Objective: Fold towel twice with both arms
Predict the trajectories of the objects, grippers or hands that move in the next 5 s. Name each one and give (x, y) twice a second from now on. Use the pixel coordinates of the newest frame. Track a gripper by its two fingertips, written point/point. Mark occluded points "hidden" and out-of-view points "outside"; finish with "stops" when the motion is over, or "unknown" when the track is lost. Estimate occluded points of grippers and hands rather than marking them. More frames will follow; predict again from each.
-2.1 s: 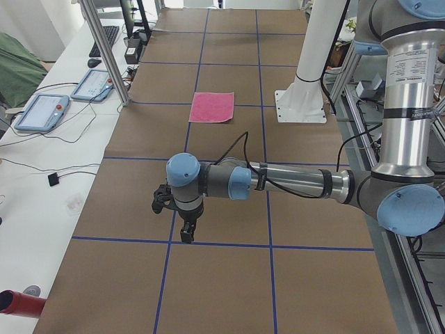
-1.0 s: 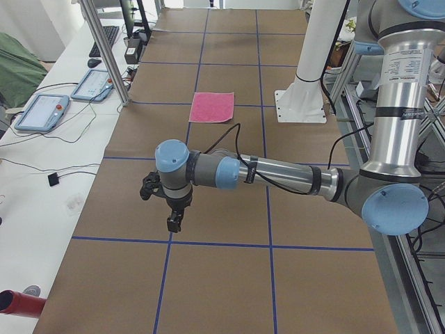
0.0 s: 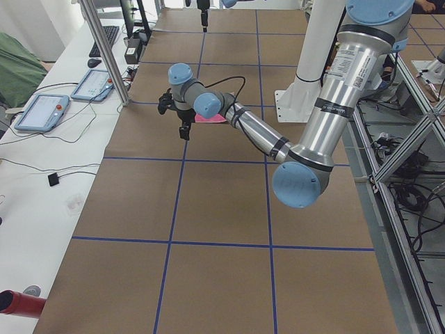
robot's left gripper: (187, 141)/(193, 125) (213, 126)/(214, 111) (224, 121)/(222, 107) (226, 123)/(224, 110) (227, 123)/(225, 114) (229, 122)/(228, 116) (229, 119)/(229, 119) stops
robot's right gripper: (206, 33)/(207, 28) (212, 47)/(211, 43) (215, 58)/(214, 54) (217, 61)/(217, 57) (218, 61)/(217, 57) (218, 62)/(217, 58) (220, 63)/(220, 60) (222, 72)/(223, 68) (225, 87)/(227, 81) (228, 96)/(230, 89) (230, 98)/(231, 92)

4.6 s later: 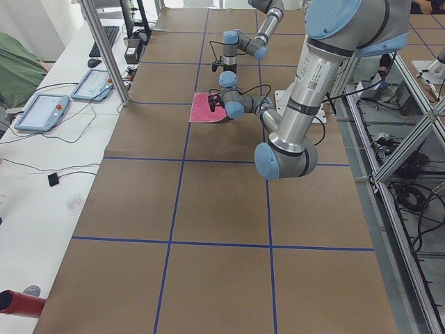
pink and grey towel: (212, 107) (212, 107) (212, 107) (212, 107) (211, 107) (211, 107) (209, 106) (205, 106) (203, 106) stops
robot's left gripper: (229, 118)/(229, 118) (229, 119)/(229, 118) (229, 119)/(229, 119) (229, 118)/(229, 118) (229, 118)/(229, 118) (228, 117)/(228, 116) (220, 113)/(220, 113) (213, 113)/(213, 113) (209, 111)/(209, 111) (205, 112)/(205, 112) (200, 112)/(200, 111)
robot's right gripper: (229, 96)/(230, 90) (230, 98)/(231, 92) (230, 98)/(232, 92) (230, 98)/(231, 95) (231, 96)/(231, 96) (231, 94)/(231, 94) (225, 90)/(225, 90) (218, 86)/(218, 86) (210, 86)/(210, 86) (205, 85)/(205, 85) (202, 85)/(203, 85)

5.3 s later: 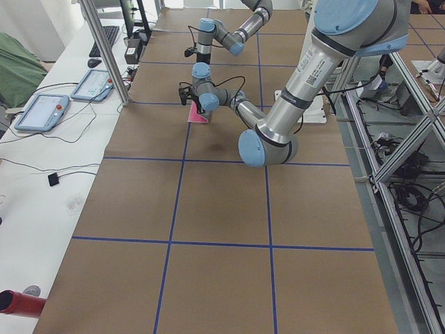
robot's left gripper: (199, 113)/(199, 113) (197, 114)/(197, 114) (197, 114)/(197, 114) (196, 114)/(196, 113) (198, 117)/(194, 105) (198, 117)/(194, 104) (198, 118)/(194, 104) (200, 116)/(196, 103) (197, 112)/(193, 99) (194, 111)/(190, 98) (186, 109)/(182, 95)
robot's right gripper: (201, 86)/(201, 86) (199, 87)/(200, 87) (199, 87)/(199, 87) (198, 87)/(199, 87) (195, 86)/(199, 84) (193, 85)/(200, 81) (190, 80)/(197, 75) (188, 73)/(194, 69) (187, 68)/(193, 64) (187, 63)/(193, 60) (188, 62)/(194, 58)

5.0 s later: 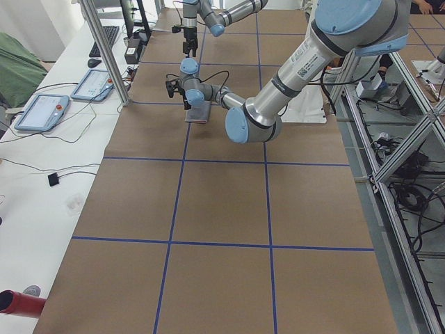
pink and grey towel: (199, 108) (199, 108) (199, 108) (199, 108) (199, 108) (199, 108) (205, 108) (215, 108) (225, 108) (229, 109) (230, 109)
robot's left gripper: (186, 109)/(182, 95) (177, 108)/(173, 94) (172, 107)/(169, 93) (171, 108)/(168, 93) (171, 108)/(167, 93) (171, 108)/(168, 93) (171, 108)/(167, 94) (170, 108)/(167, 93) (169, 111)/(166, 96) stops
robot's right gripper: (188, 62)/(194, 58) (195, 68)/(202, 64) (201, 84)/(209, 80) (202, 94)/(209, 89) (203, 96)/(211, 90) (206, 96)/(210, 93) (209, 93)/(210, 93) (221, 88)/(222, 87) (241, 98)/(241, 98) (244, 104)/(245, 104) (239, 103)/(242, 99)

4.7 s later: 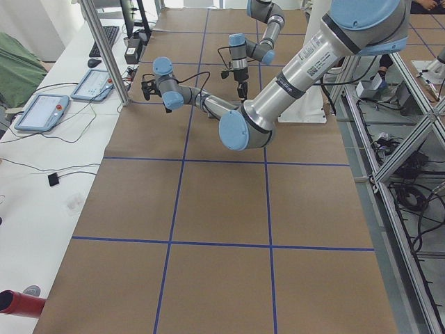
robot's left gripper: (168, 112)/(165, 97) (170, 114)/(167, 99) (183, 121)/(178, 106) (216, 116)/(208, 102) (249, 113)/(240, 101) (255, 117)/(248, 105) (253, 116)/(247, 106) (252, 116)/(247, 108) (252, 115)/(248, 109) (249, 108)/(249, 108) (235, 103)/(235, 102)
robot's right gripper: (244, 106)/(245, 104) (231, 97)/(236, 93) (212, 77)/(218, 74) (203, 66)/(207, 63) stops

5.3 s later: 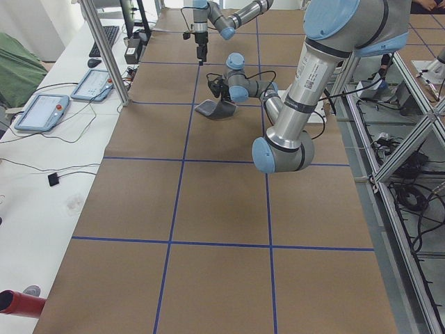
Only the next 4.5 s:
robot's left gripper: (222, 100)/(222, 99) (207, 94)/(207, 94) (203, 98)/(203, 98) (201, 99)/(201, 99) (201, 102)/(196, 93) (201, 106)/(192, 93) (200, 108)/(191, 96) (196, 109)/(187, 96) (182, 111)/(175, 98) (164, 140)/(159, 123)
robot's right gripper: (202, 67)/(205, 64) (202, 68)/(206, 64) (203, 68)/(206, 65) (203, 69)/(207, 66) (204, 70)/(207, 66) (204, 71)/(207, 67) (204, 71)/(207, 67) (204, 71)/(207, 67) (200, 68)/(204, 64) (195, 57)/(197, 52)

